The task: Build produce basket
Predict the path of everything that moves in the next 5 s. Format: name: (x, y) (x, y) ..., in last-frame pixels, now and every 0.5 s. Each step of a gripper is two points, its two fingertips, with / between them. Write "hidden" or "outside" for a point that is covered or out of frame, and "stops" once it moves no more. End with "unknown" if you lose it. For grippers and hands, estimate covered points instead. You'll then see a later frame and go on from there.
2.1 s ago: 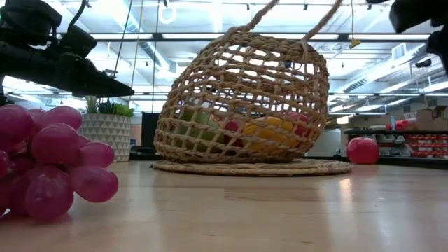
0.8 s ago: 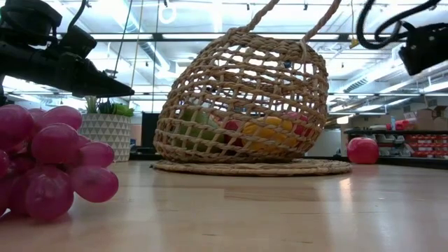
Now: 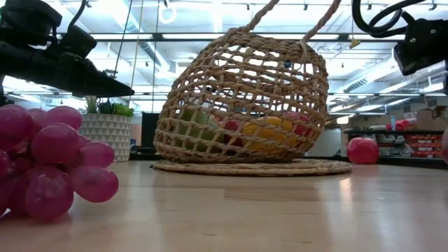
red round fruit: (447, 145) (442, 108) (414, 28) hidden hidden hidden hidden hidden hidden hidden (273, 0)
robot's right gripper: outside outside/(447, 109) outside/(410, 40) outside outside outside outside outside outside outside outside

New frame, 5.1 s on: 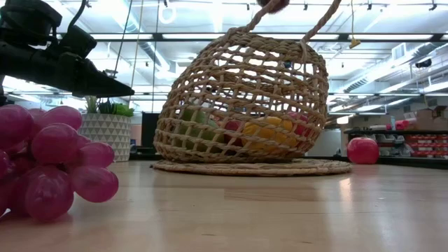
red round fruit: (273, 0) (267, 28) (256, 75) (254, 106) (254, 113) stops
robot's right gripper: outside (258, 17)/(277, 34) (244, 59)/(259, 75) (246, 60)/(260, 80) (280, 29)/(293, 47) (336, 12)/(347, 32) outside/(426, 9) outside outside outside outside

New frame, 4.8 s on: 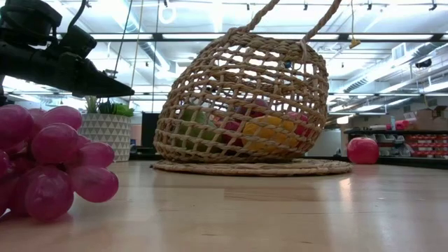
robot's right gripper: outside outside outside outside outside outside outside outside outside outside (256, 10)/outside

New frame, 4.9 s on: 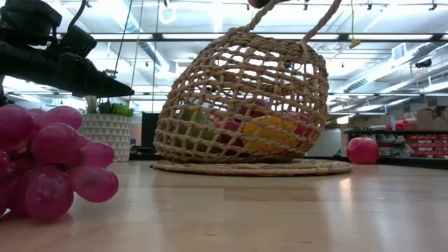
orange-red peach: (261, 0) (255, 11) (248, 32) (242, 64) (239, 87) (237, 105) (237, 116) stops
robot's right gripper: (259, 5)/outside (251, 22)/(247, 10) (246, 45)/(245, 44) (244, 74)/(236, 68) (248, 93)/(241, 90) (247, 65)/(244, 63) (274, 32)/(273, 41) (323, 19)/(329, 32) (426, 29)/(428, 48) outside outside

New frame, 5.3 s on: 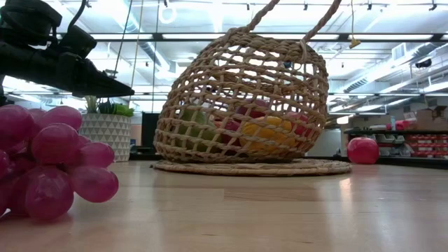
dark red apple: hidden hidden hidden hidden hidden hidden hidden hidden hidden (256, 8) (250, 29)
robot's right gripper: outside outside outside outside outside outside outside outside outside (260, 23)/outside (255, 41)/(246, 14)

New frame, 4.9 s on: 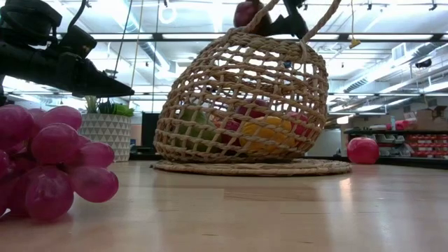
dark red apple: (252, 19) (242, 69) (240, 91) (246, 97) (228, 115) stops
robot's right gripper: (256, 36)/(245, 7) (247, 77)/(237, 56) (245, 108)/(236, 90) (248, 110)/(243, 91) (255, 94)/(251, 70) (260, 19)/(271, 9) outside outside outside outside outside

